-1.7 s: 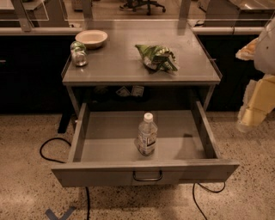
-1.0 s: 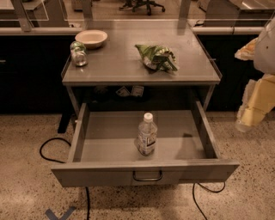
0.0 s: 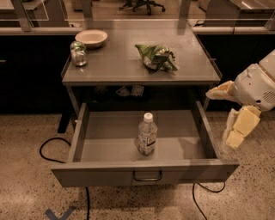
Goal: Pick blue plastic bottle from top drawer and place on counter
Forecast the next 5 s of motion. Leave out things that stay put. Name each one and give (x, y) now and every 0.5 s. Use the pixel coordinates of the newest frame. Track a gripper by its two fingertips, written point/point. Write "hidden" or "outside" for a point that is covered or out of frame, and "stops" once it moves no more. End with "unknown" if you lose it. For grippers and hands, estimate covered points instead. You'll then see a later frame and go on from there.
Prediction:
robot gripper with yellow fingers: (207, 95)/(225, 150) (203, 88)/(216, 147) (199, 82)/(208, 143) (192, 81)/(198, 143) (180, 90)/(187, 150) (165, 95)/(173, 154) (156, 96)/(163, 156) (152, 100)/(156, 157) (148, 102)/(146, 155) (146, 104)/(141, 154) (147, 106)/(141, 155)

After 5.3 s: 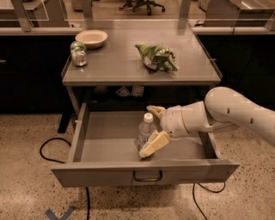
clear plastic bottle with white cap: (147, 136) (147, 136) (147, 136) (143, 142) (142, 141) (141, 125) (138, 97) (138, 88) (136, 82) (131, 71) (129, 58)
robot gripper with yellow fingers: (147, 108)/(141, 155) (145, 114)/(139, 157) (143, 116)/(137, 154) (138, 123)/(134, 146) (138, 124)/(134, 144) (137, 109)/(132, 129) (134, 77)/(128, 100) (134, 68)/(128, 92) (132, 62)/(127, 86) (128, 50)/(123, 74) (127, 37)/(122, 61)

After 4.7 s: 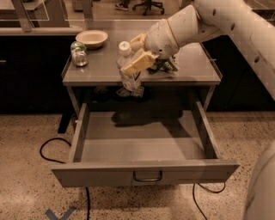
clear plastic bottle with white cap: (129, 67) (129, 54) (129, 49) (129, 48) (130, 46) (127, 50) (125, 54) (126, 51) (126, 42) (125, 44) (123, 46)
robot gripper with yellow fingers: (126, 46)/(122, 70) (128, 32)/(123, 57) (129, 27)/(124, 52) (130, 26)/(125, 50) (131, 23)/(125, 47) (127, 28)/(122, 51) (125, 33)/(119, 53) (124, 33)/(119, 50) (125, 25)/(119, 42) (123, 28)/(118, 44) (122, 29)/(116, 45)

